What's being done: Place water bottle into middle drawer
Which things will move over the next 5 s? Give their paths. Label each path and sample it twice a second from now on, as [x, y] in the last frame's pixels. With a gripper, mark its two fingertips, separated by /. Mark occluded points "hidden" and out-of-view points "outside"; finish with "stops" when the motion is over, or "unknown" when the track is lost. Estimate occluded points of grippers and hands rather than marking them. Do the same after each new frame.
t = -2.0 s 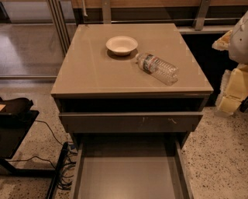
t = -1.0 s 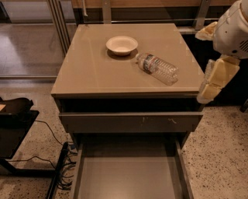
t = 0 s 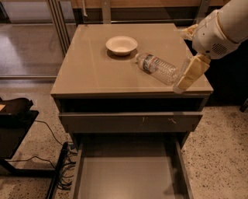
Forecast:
clear plastic water bottle: [158, 69] [158, 69] [158, 69] [158, 69] [158, 69] [158, 69] [158, 69] [156, 68] [155, 68] [159, 69] [171, 72]
robot gripper: [176, 91]/[178, 33] [172, 88]/[176, 33] [160, 81]/[168, 34] [151, 77]/[163, 37] [147, 76]/[162, 43] [146, 78]/[161, 49] [146, 80]/[161, 52] [146, 75]/[155, 60] [148, 73]/[154, 61] [152, 74]/[158, 61] [164, 77]/[170, 62]

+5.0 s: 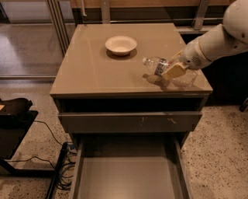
clear plastic water bottle: [171, 72] [183, 85] [183, 109] [174, 130] [167, 142] [159, 154] [147, 174] [142, 173] [137, 172] [138, 168] [139, 166]
robot gripper: [164, 77]/[170, 62] [175, 91]/[182, 74] [174, 115]/[180, 96] [167, 135]/[172, 117] [161, 147]/[166, 130] [153, 159]/[158, 142] [142, 180]/[146, 163] [137, 178]/[142, 163] [131, 176]/[137, 162] [133, 171]/[139, 158] [134, 170]/[139, 157]

